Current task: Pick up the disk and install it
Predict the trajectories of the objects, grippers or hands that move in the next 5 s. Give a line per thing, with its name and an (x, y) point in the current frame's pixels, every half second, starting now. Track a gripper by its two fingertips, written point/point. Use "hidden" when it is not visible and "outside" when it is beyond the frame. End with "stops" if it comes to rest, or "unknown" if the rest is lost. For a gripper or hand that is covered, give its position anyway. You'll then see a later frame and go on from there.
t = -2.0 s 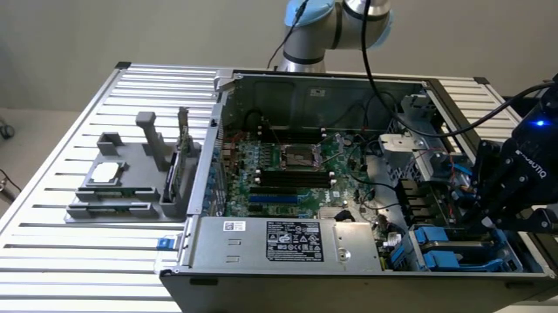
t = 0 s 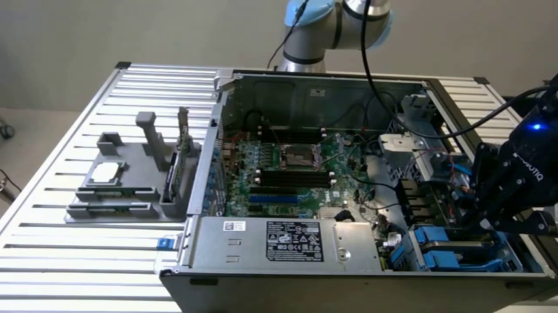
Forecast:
gripper: (465, 233)/(463, 229) (464, 234)/(462, 229) (465, 234)/(462, 230) (465, 234)/(462, 230) (465, 235)/(462, 229) (470, 236)/(463, 222) (476, 233)/(469, 219) (479, 240)/(472, 225) (469, 245)/(461, 229) (456, 244)/(450, 228) (445, 242)/(439, 226)

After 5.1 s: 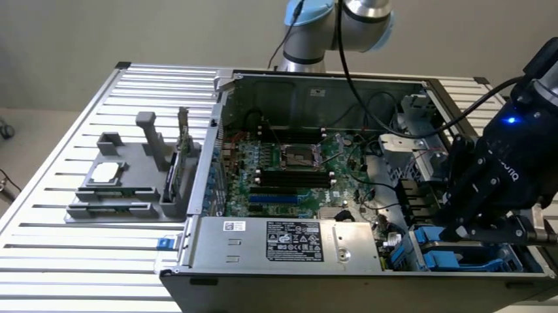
gripper: (443, 241)/(437, 226) (439, 239)/(432, 223) (439, 239)/(432, 223) (439, 239)/(432, 223) (438, 238)/(432, 223) (433, 224)/(427, 210) (433, 214)/(427, 201) (442, 212)/(436, 199) (448, 211)/(442, 198) (453, 210)/(447, 196) (456, 210)/(449, 196)

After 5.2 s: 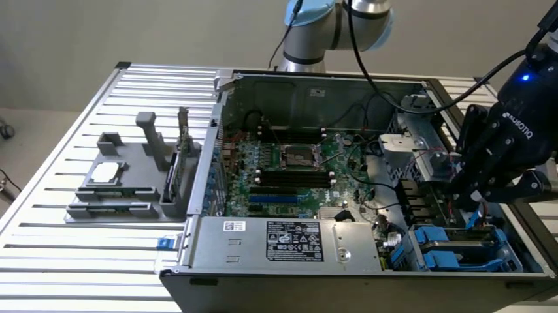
gripper: (457, 211)/(450, 197) (459, 212)/(452, 199) (460, 213)/(453, 199) (461, 213)/(454, 199) (463, 213)/(456, 200) (463, 214)/(456, 201) (463, 215)/(456, 202) (460, 211)/(458, 207) (459, 212)/(457, 208) (457, 212)/(455, 208) (454, 211)/(452, 207)

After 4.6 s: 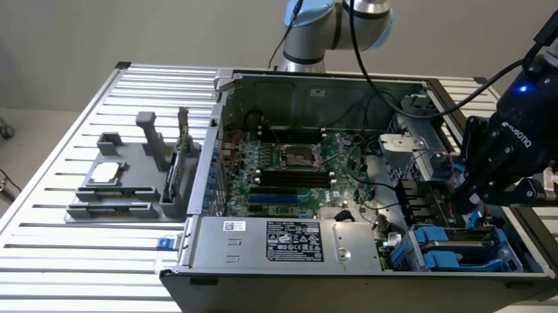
gripper: (456, 212)/(454, 208) (454, 211)/(452, 207) (455, 212)/(453, 207) (458, 213)/(456, 208) (458, 217)/(456, 213) (456, 220)/(454, 216) (457, 221)/(454, 217) (457, 223)/(455, 218) stops

